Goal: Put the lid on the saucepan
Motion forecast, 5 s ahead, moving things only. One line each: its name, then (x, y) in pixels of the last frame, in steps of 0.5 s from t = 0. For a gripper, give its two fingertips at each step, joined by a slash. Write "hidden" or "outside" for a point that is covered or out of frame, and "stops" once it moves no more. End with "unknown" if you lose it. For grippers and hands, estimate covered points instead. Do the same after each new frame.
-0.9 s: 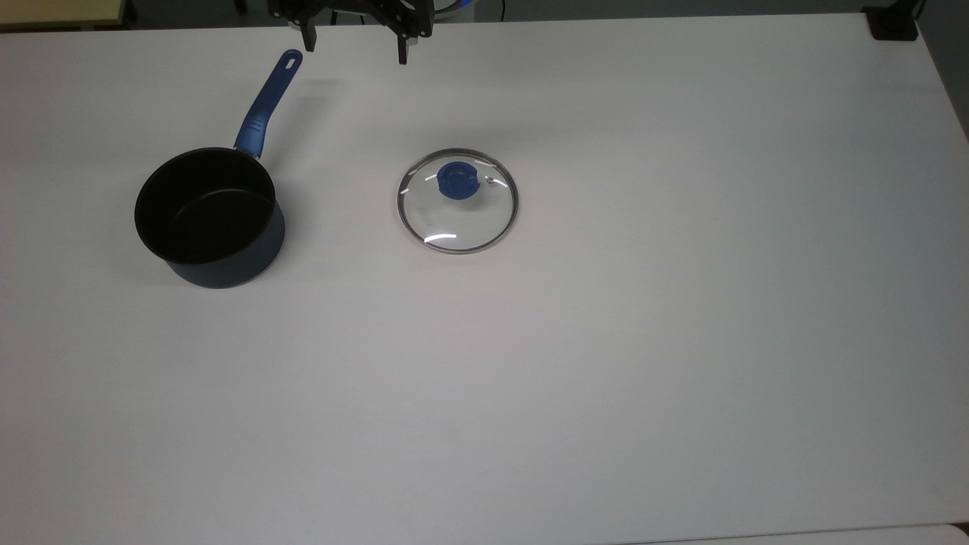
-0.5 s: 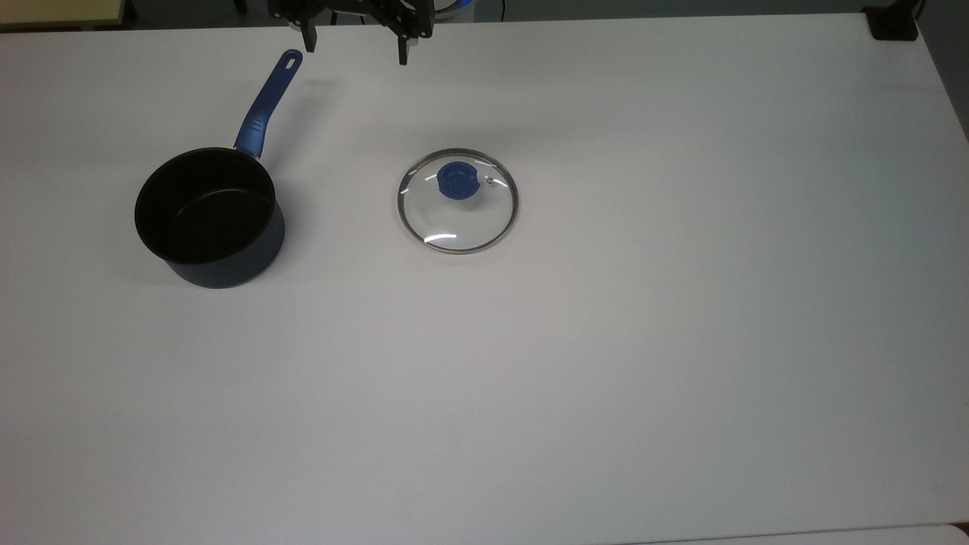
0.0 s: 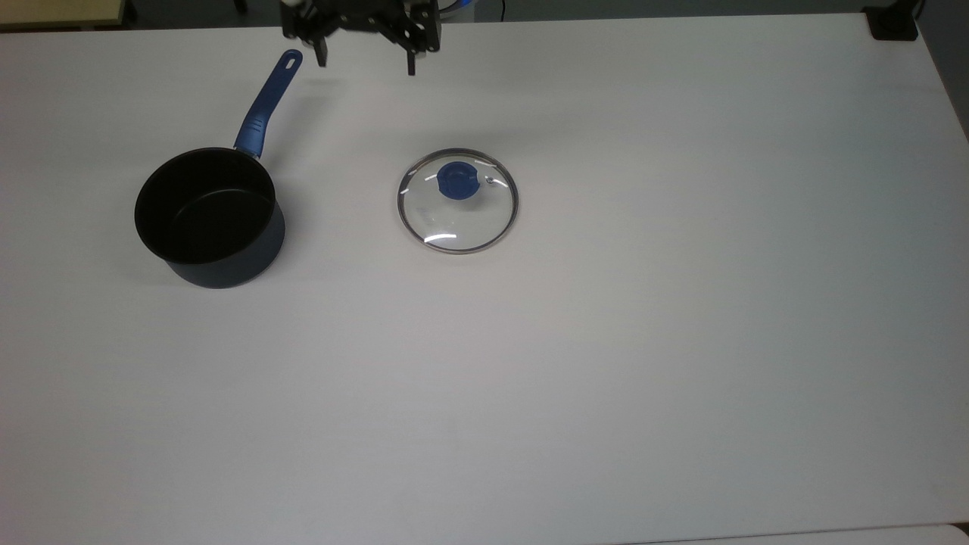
glass lid with blue knob: (457, 198) (457, 198) (457, 198) (457, 198) (461, 197) (445, 197) (355, 192) (234, 191) (211, 203) (202, 205) (203, 207)
gripper: (327, 62)/(408, 71) (385, 122)/(456, 122) (407, 159)/(472, 154) (426, 173)/(490, 166) (445, 188)/(491, 182) (440, 189)/(480, 184) (326, 173)/(373, 175) (199, 169)/(248, 171) (179, 182)/(226, 185) (172, 182)/(219, 185) (149, 176)/(223, 182)

